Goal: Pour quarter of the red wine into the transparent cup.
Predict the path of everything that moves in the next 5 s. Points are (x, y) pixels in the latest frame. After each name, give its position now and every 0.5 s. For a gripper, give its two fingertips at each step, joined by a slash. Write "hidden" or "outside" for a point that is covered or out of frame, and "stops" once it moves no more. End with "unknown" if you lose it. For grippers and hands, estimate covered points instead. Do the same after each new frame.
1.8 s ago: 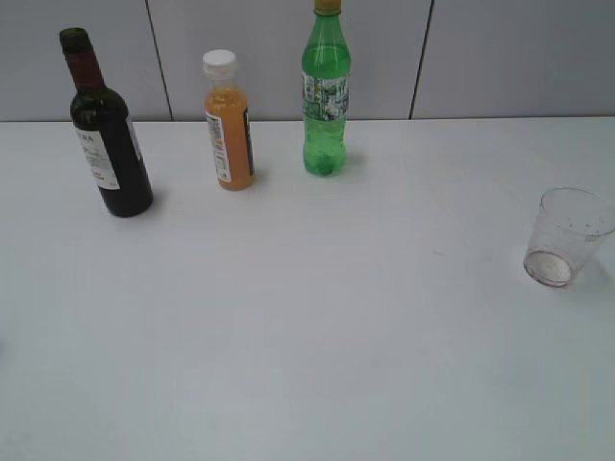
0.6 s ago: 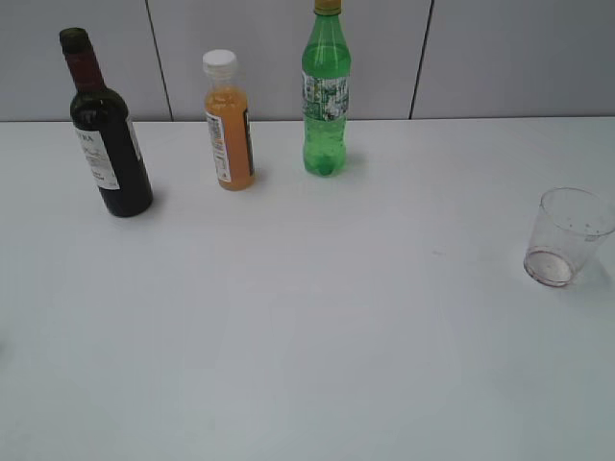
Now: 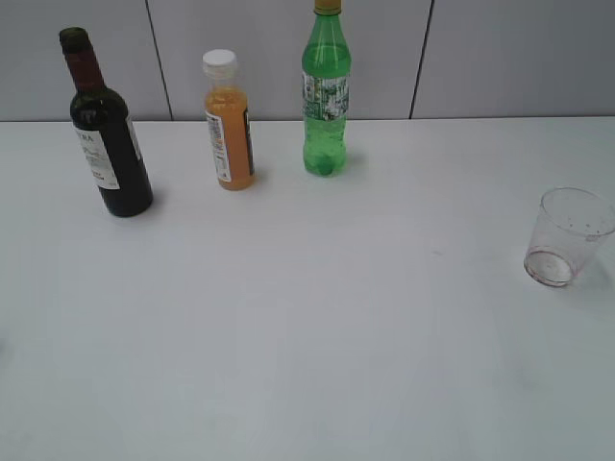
robot's right gripper: outside outside (587, 234)/outside (573, 263)/outside (557, 278)/outside (548, 300)/outside (541, 292)/(608, 290) (529, 272)/(593, 272) (524, 288)/(586, 289) (515, 271)/(575, 272) (518, 260)/(576, 261)

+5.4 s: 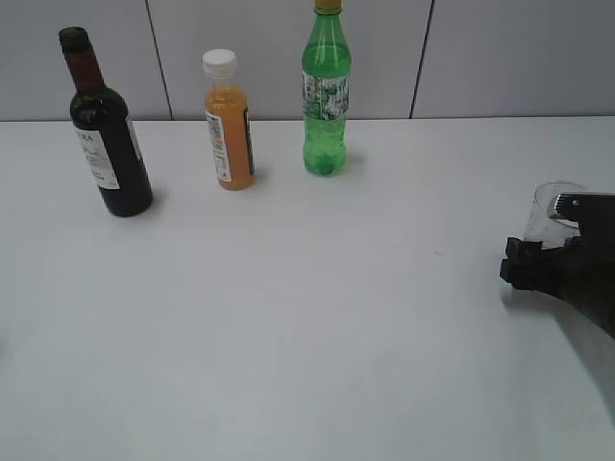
transparent cup: (556, 230) (540, 226) (437, 212) (359, 230) (288, 241) (270, 251) (273, 250) stops
robot's right gripper: (513, 255)/(567, 255) (504, 250)/(550, 247) (401, 249)/(426, 213) (327, 275)/(336, 229) (256, 276)/(264, 233) (246, 291)/(254, 250) (255, 296)/(262, 256) (276, 301)/(283, 255) (325, 287)/(334, 241) (422, 156)/(454, 118) (538, 85)/(594, 65)

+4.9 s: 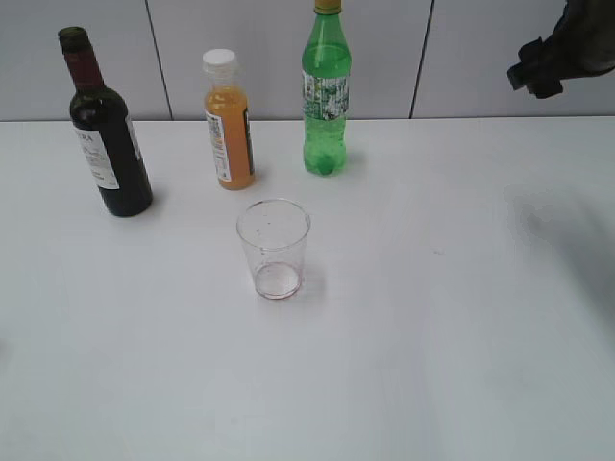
robot's right gripper: (534, 86)/(588, 61) (596, 99)/outside outside outside outside outside stops

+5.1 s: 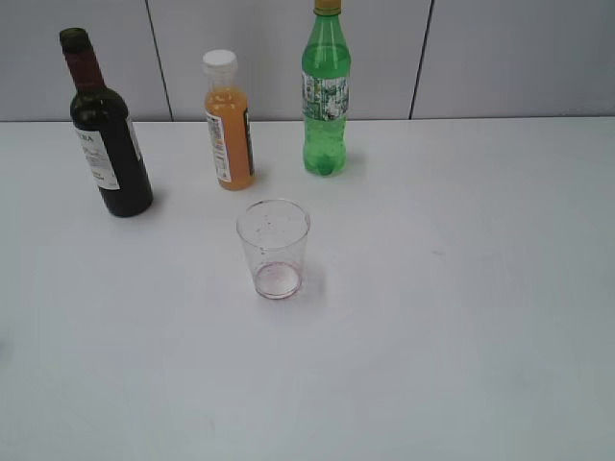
robot's left gripper: outside outside outside outside (6, 166)/(67, 174) (42, 183)/(102, 190) (65, 183)/(121, 187) (77, 155)/(131, 158) (92, 145)/(143, 147) (99, 144)/(148, 145) (105, 143)/(146, 145)

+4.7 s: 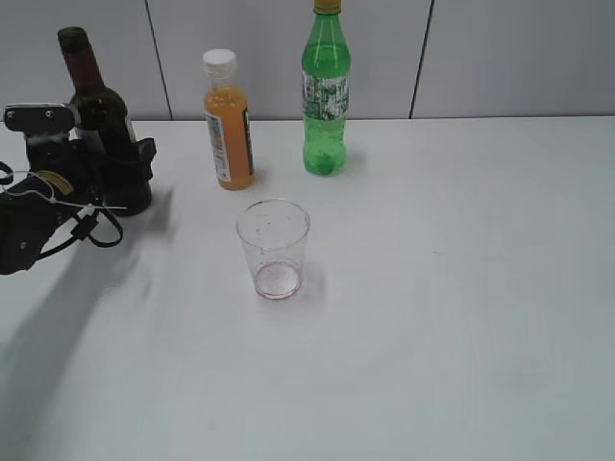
red wine bottle: (107, 134) (101, 134) (87, 115) (114, 127) (119, 127) (119, 126) (117, 144) (116, 162) (118, 164) stops
robot's left gripper: (102, 143)/(146, 144) (100, 145)/(142, 147) (71, 124)/(122, 136) (103, 130)/(150, 160) (82, 112)/(125, 151) (85, 106)/(121, 149) (90, 104)/(122, 150) (92, 129)/(119, 177) (101, 127)/(121, 176) stops

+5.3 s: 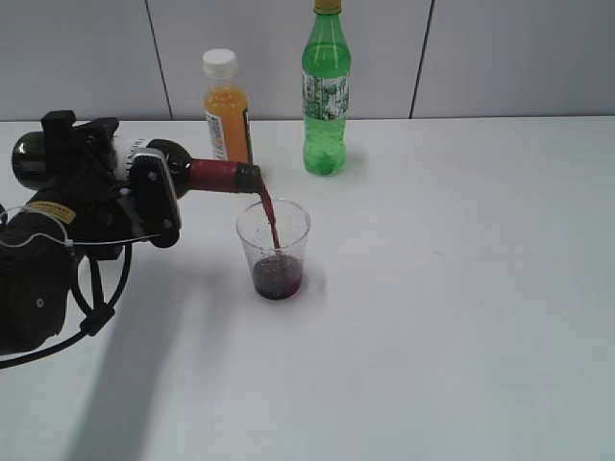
red wine bottle: (122, 165) (137, 160) (149, 142) (131, 136) (112, 123) (99, 109) (113, 110) (123, 121) (106, 139) (111, 143) (114, 142)
robot's left gripper: (105, 127)/(121, 176) (113, 126)/(140, 174) (130, 136)/(183, 159) (126, 147)/(179, 160) (97, 113)/(146, 116) (93, 123)/(138, 123) (109, 119)/(152, 121) (118, 133)/(161, 135) (102, 146)/(147, 148) (107, 151)/(151, 154) (98, 143)/(151, 146)

